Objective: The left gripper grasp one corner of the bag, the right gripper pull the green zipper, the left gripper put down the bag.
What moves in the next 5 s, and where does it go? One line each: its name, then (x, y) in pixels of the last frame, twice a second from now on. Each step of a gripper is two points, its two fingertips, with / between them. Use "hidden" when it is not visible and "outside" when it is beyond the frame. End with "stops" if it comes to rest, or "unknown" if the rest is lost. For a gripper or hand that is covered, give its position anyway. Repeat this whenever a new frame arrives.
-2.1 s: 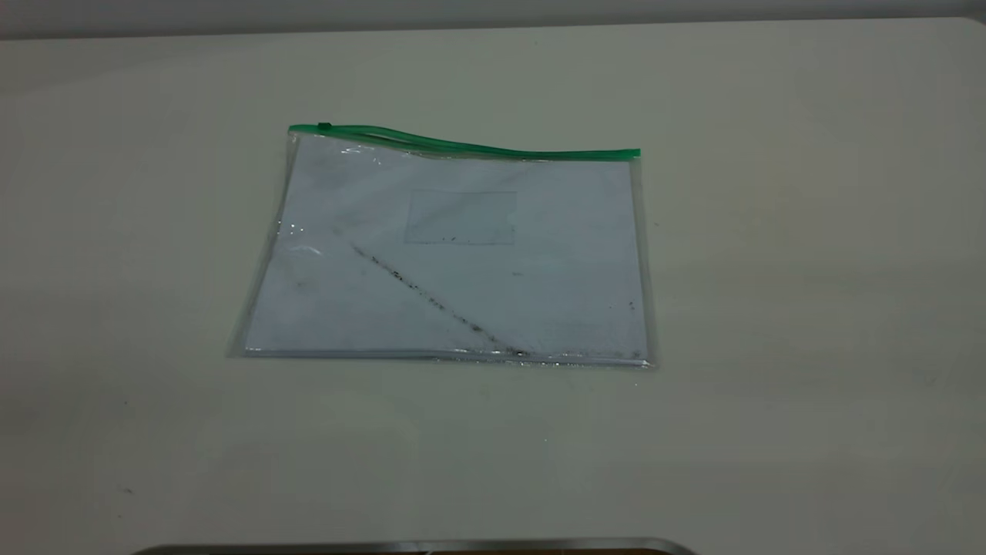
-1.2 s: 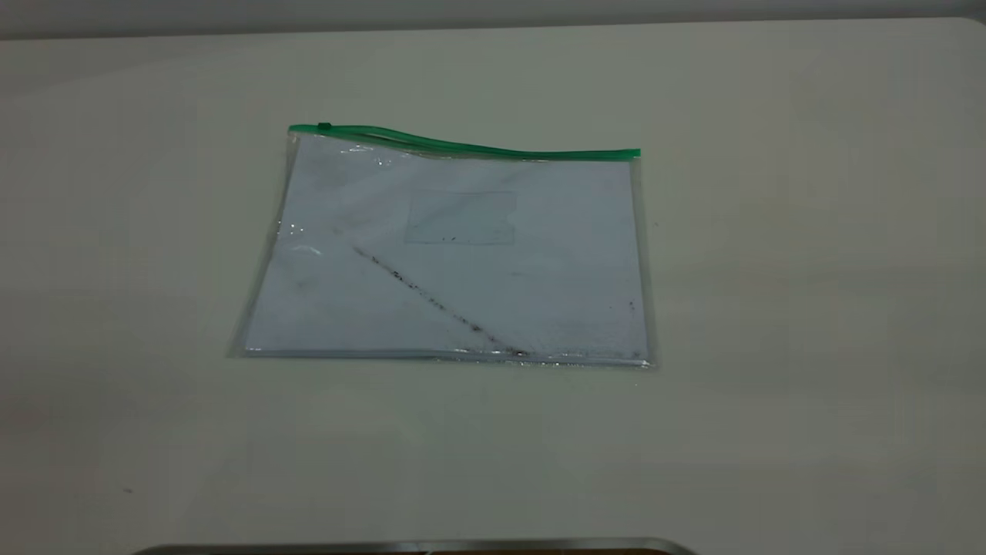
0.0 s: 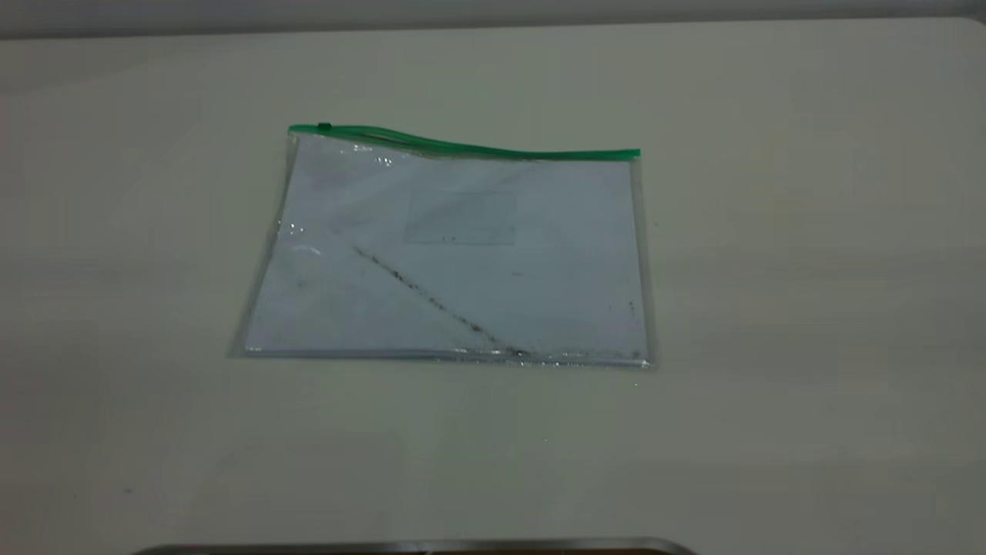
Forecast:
clear document bag with green zipper: (453, 251) (453, 251) (453, 251) (453, 251) (453, 251) (453, 251) (453, 250) (453, 249) (454, 245) (448, 244) (482, 265)
green zipper slider: (324, 126) (324, 126) (324, 126) (324, 126) (324, 126) (324, 126) (324, 121) (324, 117) (336, 105) (375, 57) (466, 65)
robot's left gripper: outside outside outside (116, 52)/(176, 34) (199, 125)/(247, 114) (250, 154)/(289, 146) (289, 171)/(322, 165) (318, 177)/(345, 167) (339, 167)/(341, 167) (362, 120)/(361, 122) (444, 109)/(441, 112)
robot's right gripper: outside outside outside outside outside outside outside outside outside outside (893, 21)/(935, 14)

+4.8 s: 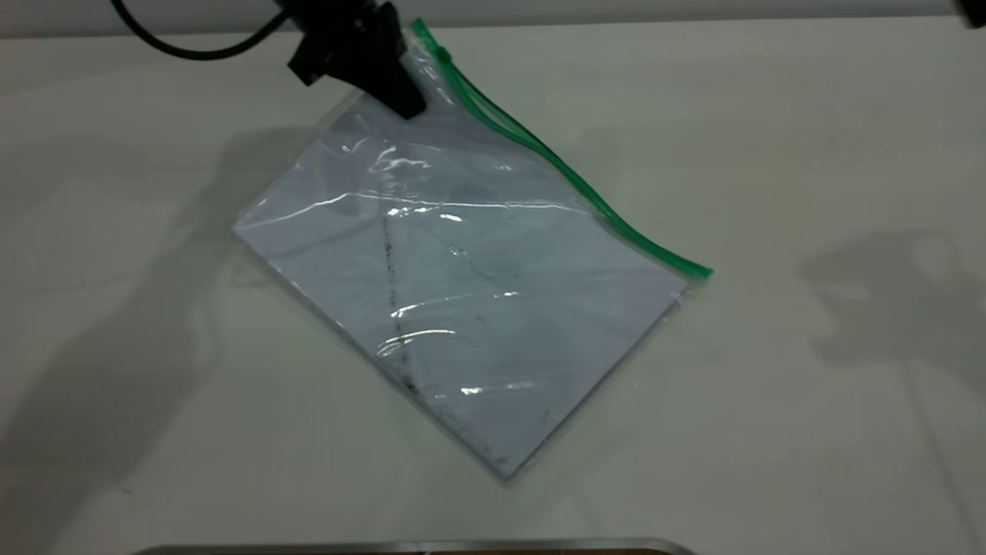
clear document bag with green zipper: (465, 254) (517, 287) (538, 299) (569, 295) (590, 295) (613, 298) (627, 294) (638, 285) (632, 276) (612, 269) (599, 263)
green zipper slider: (442, 55) (518, 87) (549, 86) (570, 69) (586, 62) (603, 58) (614, 53) (622, 51) (627, 54) (630, 61) (633, 67)
robot's left gripper: (419, 108)/(418, 111) (496, 126)/(493, 130) (530, 127)/(527, 131) (554, 117)/(551, 122) (573, 109)/(570, 114) (599, 111)/(596, 116) (604, 105)/(601, 109) (614, 95)/(611, 100) (610, 94)/(608, 98) (598, 90)/(596, 94) (599, 89)/(596, 94)
robot's right gripper: (979, 9)/outside (718, 48)/(750, 37) (614, 55)/(645, 49) (595, 45)/(626, 43) (590, 41)/(621, 40) (590, 39)/(620, 38) (593, 40)/(620, 40) (603, 46)/(614, 46) (610, 48)/(612, 48) (623, 73)/(625, 72) (628, 80)/(630, 79)

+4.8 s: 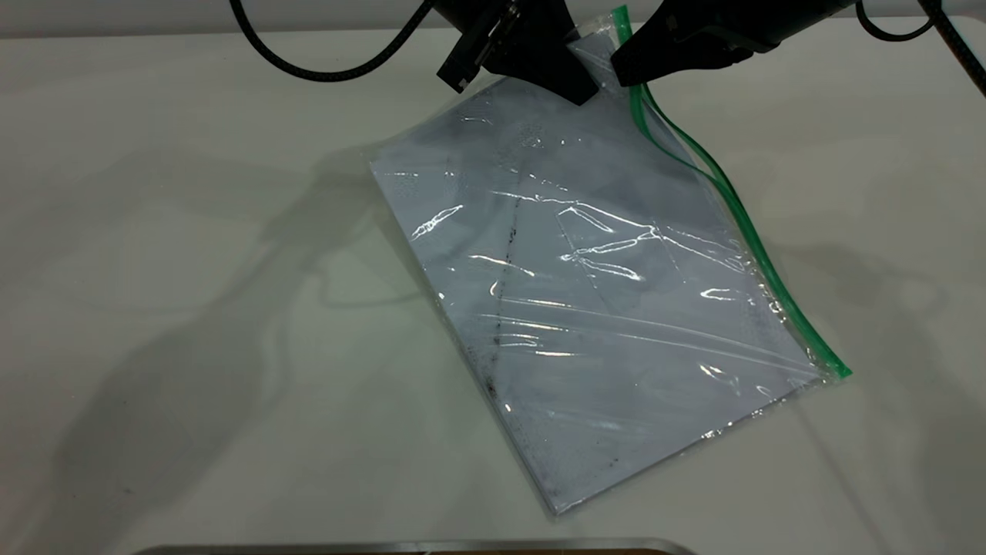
clear document bag with green zipper: (599, 264) (598, 262) (595, 259) (589, 256) (581, 248) (569, 236) (538, 205) (533, 208) (528, 210) stops
green zipper slider: (632, 66) (635, 68) (638, 71) (644, 78) (644, 80) (638, 104) (612, 62) (606, 65) (599, 69) stops
robot's left gripper: (599, 89)/(596, 94) (600, 88)/(598, 92) (601, 84)/(599, 88) (605, 84)/(603, 88) (602, 77)/(600, 81) (593, 69)/(590, 73) (555, 42)/(553, 46) (542, 56)/(540, 61) stops
robot's right gripper: (627, 78)/(629, 77) (630, 80)/(632, 79) (634, 83)/(637, 82) (644, 94)/(648, 93) (645, 96)/(649, 95) (645, 114)/(650, 112) (671, 178)/(676, 175) (655, 162)/(683, 153) (616, 97)/(658, 91) (585, 75)/(623, 73) (588, 75)/(626, 72)

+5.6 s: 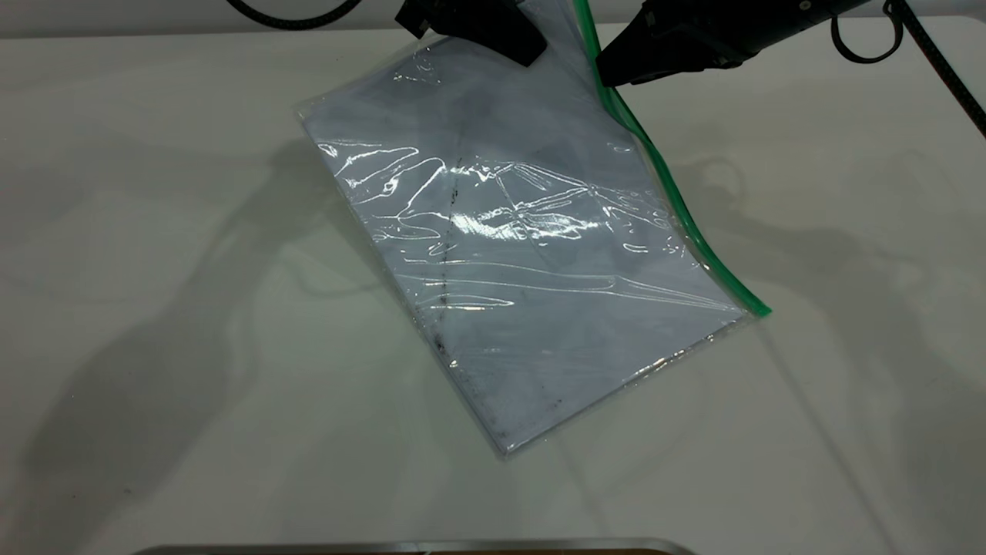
clear document bag with green zipper: (527, 213) (532, 211) (533, 211) (535, 214) (538, 221) (537, 222) (521, 213) (524, 214) (538, 219) (529, 236) (521, 252)
green zipper slider: (602, 72) (609, 71) (612, 72) (613, 80) (624, 101) (643, 133) (659, 183) (702, 224) (778, 284) (763, 278) (747, 272)
robot's left gripper: (545, 54)/(543, 57) (552, 46)/(551, 49) (553, 46)/(552, 49) (554, 48)/(553, 51) (560, 52)/(559, 55) (561, 47)/(560, 50) (517, 31)/(516, 34) (502, 29)/(502, 32) (493, 32)/(493, 35) (491, 34)/(490, 38) (468, 7)/(467, 31)
robot's right gripper: (597, 70)/(623, 68) (598, 69)/(618, 68) (602, 67)/(612, 66) (606, 78)/(609, 77) (623, 111)/(626, 110) (643, 141)/(646, 140) (660, 192)/(662, 191) (703, 232)/(706, 231) (779, 285)/(782, 284) (801, 298)/(808, 295) (774, 274)/(812, 254)

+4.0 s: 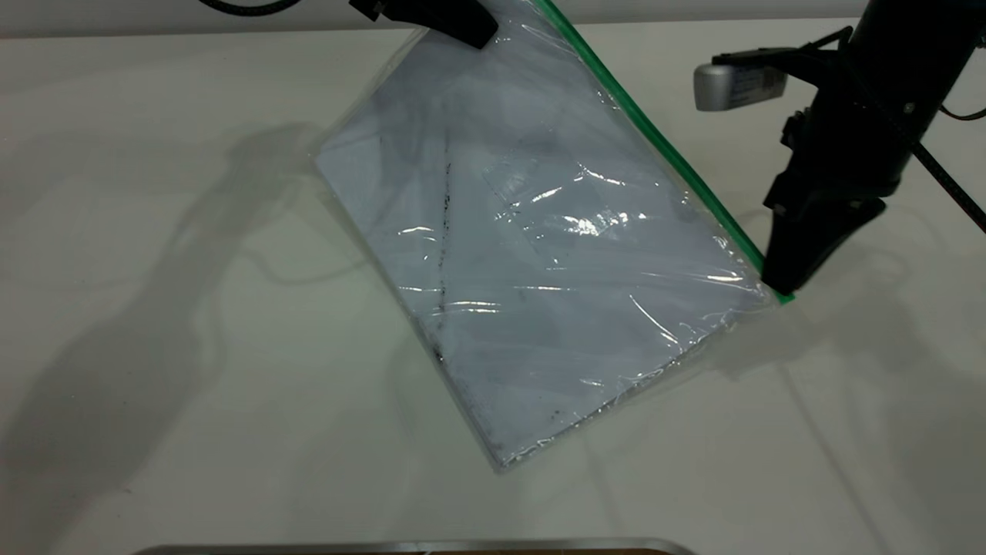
clear document bag with green zipper: (538, 219) (529, 236) (521, 252) stops
green zipper slider: (778, 284) (763, 278) (747, 272) stops
robot's left gripper: (493, 32)/(493, 35) (491, 34)/(490, 38) (468, 7)/(467, 31) outside outside outside outside outside outside outside outside
robot's right gripper: (779, 285)/(782, 284) (801, 298)/(808, 295) (774, 274)/(812, 254) outside outside outside outside outside stops

